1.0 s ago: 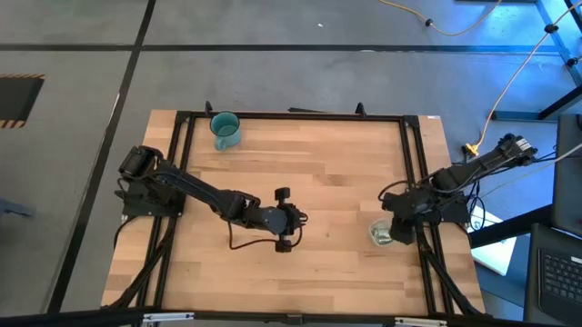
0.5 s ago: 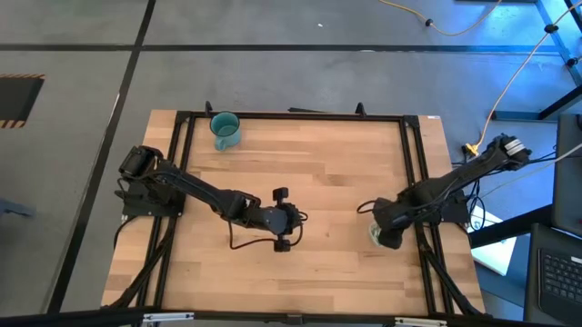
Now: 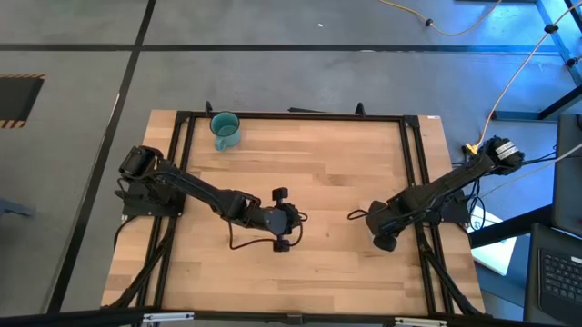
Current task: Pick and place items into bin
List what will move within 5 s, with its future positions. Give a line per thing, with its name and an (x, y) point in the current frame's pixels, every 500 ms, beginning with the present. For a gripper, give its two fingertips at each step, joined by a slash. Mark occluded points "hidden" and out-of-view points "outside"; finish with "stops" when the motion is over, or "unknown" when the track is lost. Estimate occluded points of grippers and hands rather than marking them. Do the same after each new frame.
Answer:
robot's left gripper: (301, 217)/(301, 222) (300, 217)/(300, 222) (286, 196)/(287, 201) (256, 167)/(257, 171) (235, 155)/(236, 159) (231, 153)/(232, 156) stops
robot's right gripper: (388, 232)/(388, 231) (389, 233)/(392, 227) (373, 219)/(375, 211) (364, 193)/(364, 184) (380, 172)/(380, 164) (385, 170)/(385, 162) (385, 167)/(386, 159) (385, 166)/(386, 158) (370, 170)/(371, 162) (367, 171)/(369, 164) (365, 174)/(367, 166)

